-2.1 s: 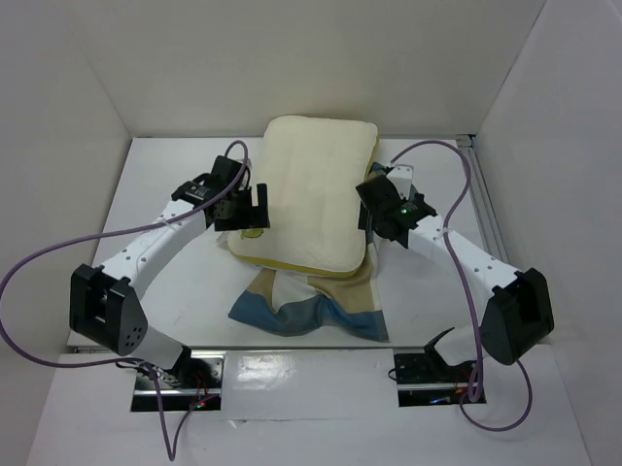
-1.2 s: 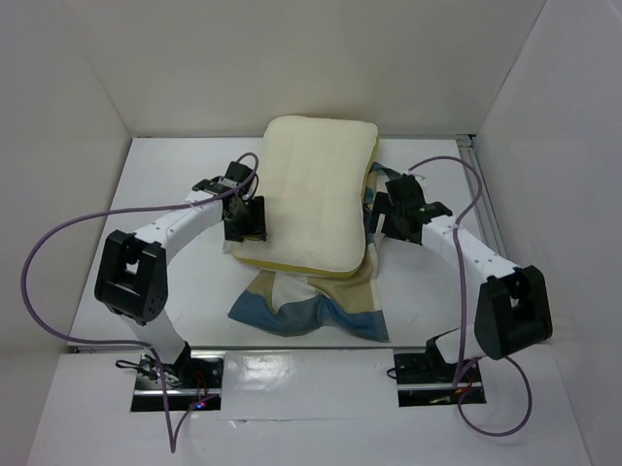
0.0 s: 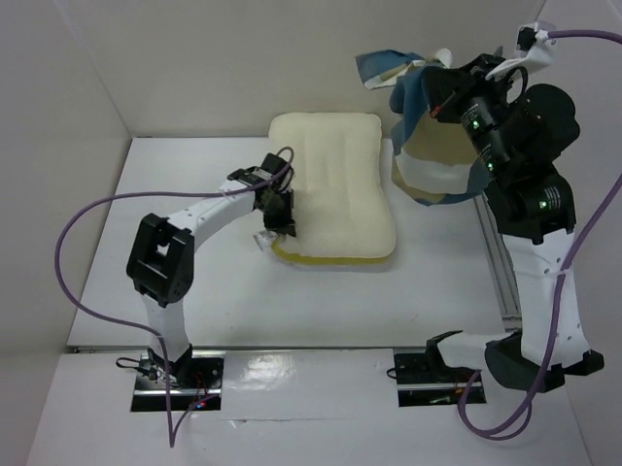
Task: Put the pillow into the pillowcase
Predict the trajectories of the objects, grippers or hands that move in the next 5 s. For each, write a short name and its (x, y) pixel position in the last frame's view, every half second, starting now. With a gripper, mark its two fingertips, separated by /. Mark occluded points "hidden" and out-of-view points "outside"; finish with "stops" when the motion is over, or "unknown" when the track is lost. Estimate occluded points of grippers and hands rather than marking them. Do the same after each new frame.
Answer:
cream pillow with yellow edge: (330, 189) (344, 199) stops
blue, tan and white checked pillowcase: (432, 131) (354, 179) (305, 211) (289, 221) (283, 227) (281, 226) (278, 223) (277, 228) (276, 233) (275, 242) (275, 244)
robot's left gripper: (294, 235)/(294, 235) (231, 236)/(260, 228) (203, 230)/(230, 217) (236, 272)/(259, 260) (247, 255)/(273, 249) (261, 268)/(293, 269) (257, 248)/(257, 248) (142, 140)/(142, 140) (137, 139)/(137, 139) (164, 208)/(181, 187) (222, 266)/(246, 254)
robot's right gripper: (422, 69)/(422, 69) (319, 128)/(319, 128) (253, 136)/(253, 136) (322, 176)/(348, 183) (337, 212)/(363, 221) (326, 208)/(350, 218) (331, 201)/(331, 201) (376, 108)/(376, 108) (427, 124)/(427, 124) (372, 254)/(394, 258) (365, 226)/(394, 232)

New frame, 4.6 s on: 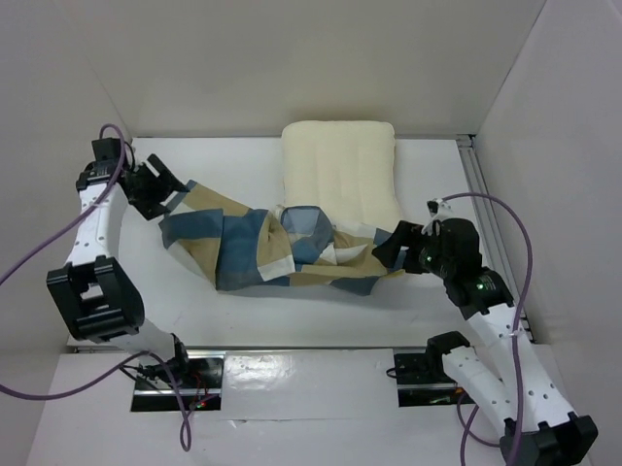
cream pillow with yellow edge: (342, 201) (342, 201) (342, 201) (342, 201) (342, 201) (342, 201) (342, 201) (342, 201) (341, 200) (348, 200) (380, 205)
blue, tan and white checked pillowcase: (275, 244) (275, 244) (275, 244) (276, 244) (276, 226) (274, 190) (272, 200) (269, 211) (265, 210) (264, 209) (257, 212)
robot's left gripper: (169, 209)/(188, 189) (225, 274)/(250, 263) (194, 277)/(216, 258) (201, 268)/(223, 254) (207, 244)/(207, 244) (163, 87)/(163, 87) (146, 166)/(146, 166) (189, 202)/(209, 186) (260, 240)/(281, 234) (245, 226)/(245, 226) (215, 219)/(215, 219)
robot's right gripper: (373, 250)/(397, 254) (364, 228)/(392, 234) (371, 245)/(394, 251) (370, 249)/(395, 256) (379, 251)/(379, 251) (380, 85)/(380, 85) (352, 191)/(352, 191) (359, 233)/(389, 236) (381, 241)/(405, 252) (405, 228)/(405, 228) (450, 229)/(450, 229)

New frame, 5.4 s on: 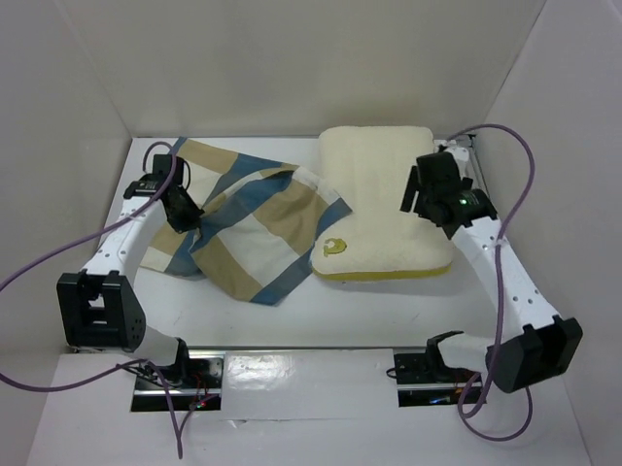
cream pillow with yellow edge: (381, 204) (387, 204) (393, 205) (399, 206) (400, 206) (400, 206) (400, 206) (400, 206) (400, 206) (398, 202) (389, 211)
blue, tan and white checked pillowcase: (241, 218) (237, 218) (234, 218) (230, 218) (229, 218) (229, 218) (232, 220) (234, 232) stops
robot's left gripper: (197, 225)/(197, 225) (195, 226)/(195, 226) (200, 226)/(200, 226) (237, 246)/(246, 244) (172, 256)/(200, 238) (195, 280)/(211, 265) (178, 227)/(178, 227) (167, 254)/(184, 235) (207, 219)/(231, 208) (208, 228)/(231, 220) (203, 222)/(227, 214)
robot's right gripper: (414, 203)/(447, 211) (328, 239)/(360, 231) (387, 249)/(387, 249) (337, 206)/(366, 205) (266, 271)/(294, 258) (256, 303)/(273, 289) (309, 269)/(309, 269) (312, 307)/(338, 291) (351, 177)/(381, 179) (357, 181)/(357, 181) (352, 180)/(352, 180)

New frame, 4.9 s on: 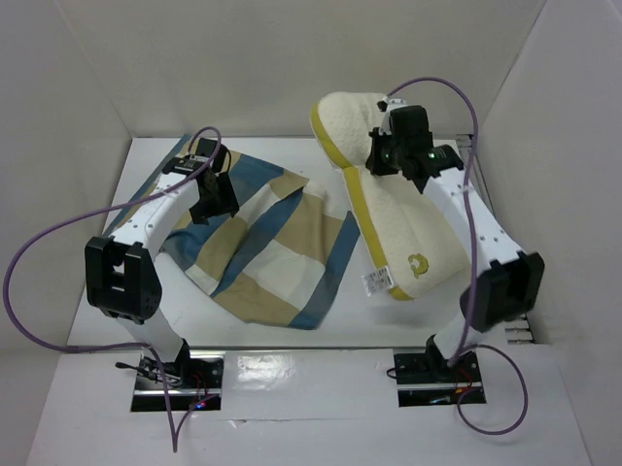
cream pillow with yellow edge: (399, 199) (344, 259) (343, 260) (348, 253) (375, 247) (371, 258) (370, 260) (368, 262) (356, 261) (343, 260) (347, 249)
robot's left gripper: (207, 222)/(230, 215) (176, 209)/(200, 195) (238, 228)/(263, 222) (267, 226)/(267, 226) (286, 234)/(286, 234) (229, 225)/(254, 221) (241, 238)/(243, 238) (237, 220)/(237, 220) (234, 206)/(234, 206) (232, 223)/(232, 223) (236, 222)/(236, 222)
robot's right gripper: (367, 165)/(367, 165) (322, 264)/(348, 252) (410, 248)/(440, 265) (427, 245)/(427, 245) (442, 227)/(471, 242) (337, 203)/(371, 206) (298, 234)/(306, 235) (307, 228)/(307, 228) (287, 264)/(287, 264) (280, 220)/(280, 220) (287, 213)/(287, 213)

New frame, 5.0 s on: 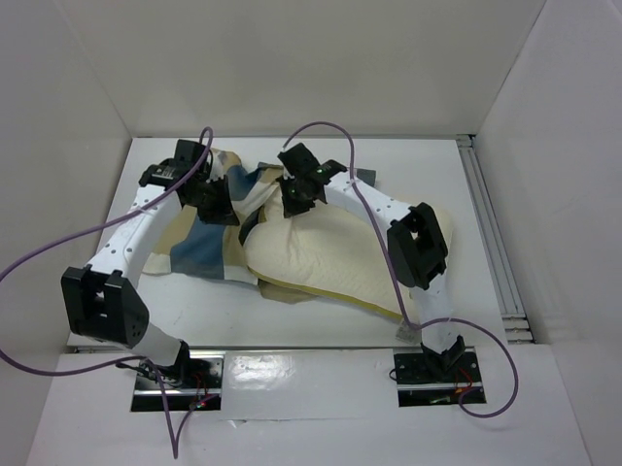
cream pillow with yellow edge: (347, 249) (344, 243) (344, 239) (344, 239) (343, 238) (334, 240) (324, 242) (330, 246) (332, 244) stops
blue, tan and white checked pillowcase: (244, 224) (247, 219) (245, 219) (238, 219) (237, 218) (245, 211) (254, 203) (246, 203) (242, 205) stops
robot's left gripper: (237, 223)/(237, 223) (258, 236)/(258, 236) (244, 214)/(267, 212) (262, 189)/(285, 189) (277, 186)/(277, 186) (307, 182)/(307, 182) (316, 191)/(316, 191) (260, 166)/(287, 166) (199, 229)/(225, 220) (215, 275)/(237, 263) (243, 290)/(264, 279)
robot's right gripper: (288, 214)/(288, 214) (281, 199)/(281, 199) (316, 192)/(345, 198) (410, 225)/(438, 241) (408, 242)/(408, 242) (362, 216)/(362, 216) (378, 255)/(378, 255) (343, 210)/(379, 208) (278, 266)/(302, 242) (290, 249)/(290, 249) (291, 239)/(291, 239)

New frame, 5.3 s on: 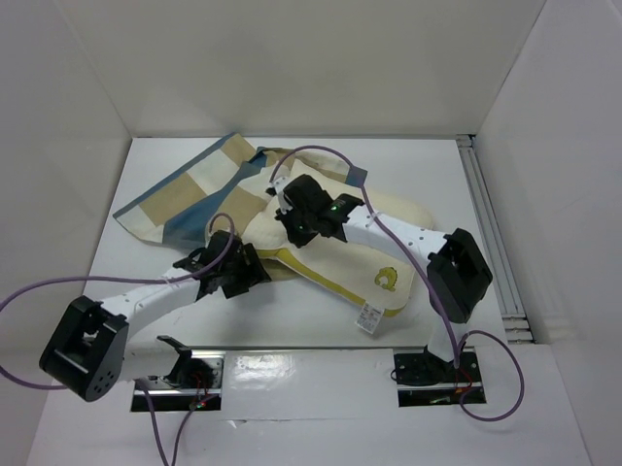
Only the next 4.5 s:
cream pillow with yellow edge: (335, 239) (333, 228) (331, 220) (329, 242) (334, 247) (339, 253) stops
blue, tan and white checked pillowcase: (240, 205) (239, 202) (238, 202) (238, 216) (241, 218) (243, 221) (244, 222) (245, 222) (253, 227) (259, 229)
robot's left gripper: (248, 289)/(269, 278) (273, 271)/(273, 271) (297, 245)/(297, 245) (289, 274)/(289, 274) (280, 280)/(294, 279) (244, 253)/(265, 250) (240, 256)/(261, 254) (255, 246)/(255, 246) (282, 253)/(282, 253) (266, 196)/(291, 195)
robot's right gripper: (291, 238)/(291, 238) (293, 235)/(293, 235) (290, 196)/(290, 196) (277, 232)/(277, 232) (286, 248)/(286, 248) (296, 261)/(296, 261) (296, 261)/(296, 261) (296, 260)/(296, 260) (293, 254)/(293, 254) (305, 228)/(334, 224)

